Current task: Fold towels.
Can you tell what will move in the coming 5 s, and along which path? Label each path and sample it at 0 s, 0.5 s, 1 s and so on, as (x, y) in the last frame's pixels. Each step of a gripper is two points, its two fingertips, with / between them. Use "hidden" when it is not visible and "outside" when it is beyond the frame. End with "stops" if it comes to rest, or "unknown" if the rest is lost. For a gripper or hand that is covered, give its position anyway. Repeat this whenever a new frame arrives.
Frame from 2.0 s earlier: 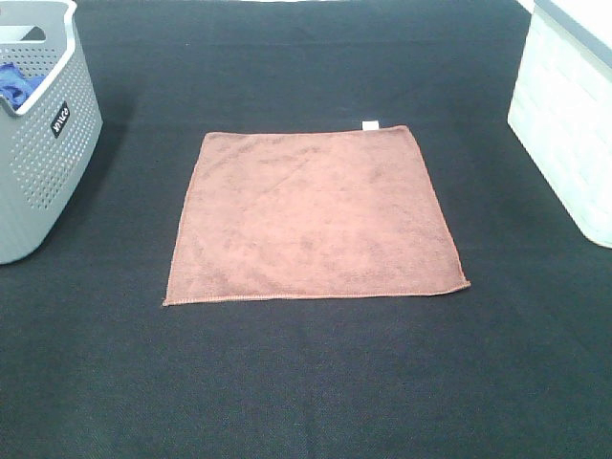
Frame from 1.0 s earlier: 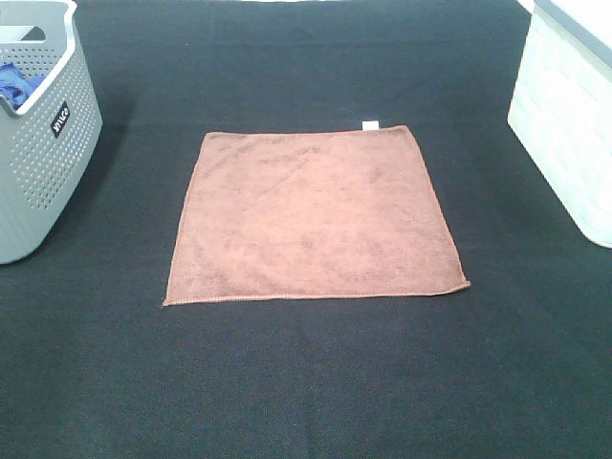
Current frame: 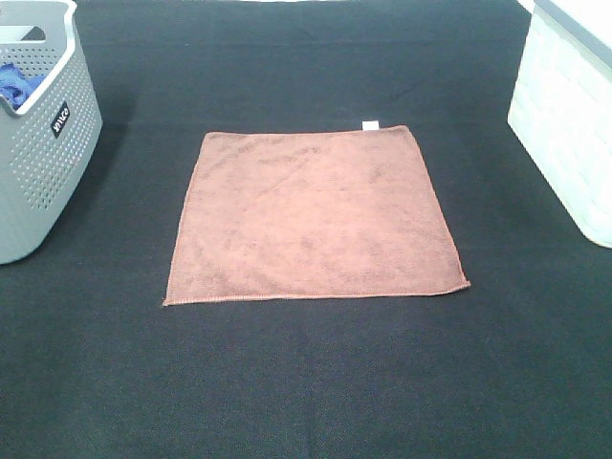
left gripper: outside outside outside outside outside outside outside (102, 283)/(51, 312) (167, 264)/(130, 291) (196, 269)/(167, 287) (218, 273)/(199, 282)
right gripper: outside outside outside outside outside outside (541, 288)/(598, 296) (481, 240)/(547, 258) (449, 235)/(499, 257) (424, 247)/(467, 260) (406, 259)/(439, 263)

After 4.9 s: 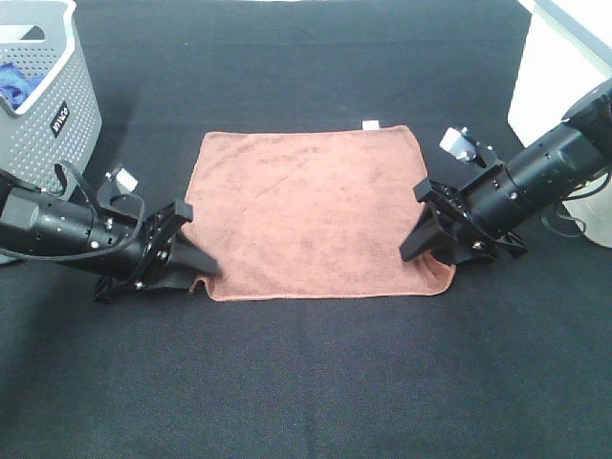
salmon-pink towel: (314, 218) (313, 221) (315, 246) (314, 234) (312, 198) (312, 184) (312, 186) (312, 189) (312, 189) (313, 189) (297, 182)
left gripper: (221, 273)/(199, 283) (201, 282)/(195, 288) (180, 325)/(170, 332) (177, 291)/(168, 300) (188, 186)/(182, 192) (200, 142)/(194, 147) (213, 143)/(189, 153) (216, 156)/(171, 174) (217, 175)/(176, 192) (218, 188)/(202, 195) (192, 154)/(185, 157)
right gripper: (402, 257)/(440, 262) (431, 274)/(437, 277) (447, 308)/(453, 311) (450, 257)/(458, 261) (433, 176)/(440, 180) (415, 153)/(422, 156) (407, 154)/(437, 163) (414, 159)/(470, 171) (421, 164)/(481, 174) stops

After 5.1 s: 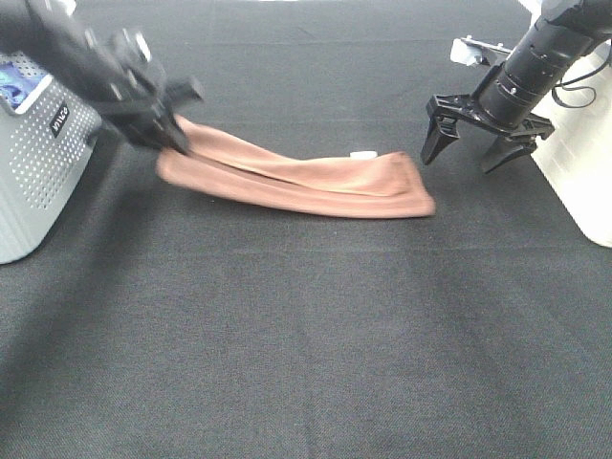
salmon-pink towel: (295, 181) (260, 174) (302, 186) (309, 187) stops
left gripper: (188, 147)/(181, 150) (184, 95)/(176, 100) (312, 142)/(304, 143) (365, 131)/(331, 160) (324, 94)/(284, 118) (272, 69)/(235, 93) (268, 68)/(230, 91) (248, 61)/(206, 78) (190, 33)/(137, 37) (82, 58)/(57, 61) outside
right gripper: (424, 163)/(484, 171) (424, 164)/(485, 172) (425, 166)/(485, 174) (420, 164)/(479, 175) (364, 132)/(422, 156) (281, 130)/(326, 158) (304, 145)/(345, 169) (354, 130)/(402, 152) (404, 67)/(464, 86) (487, 38)/(531, 41) outside

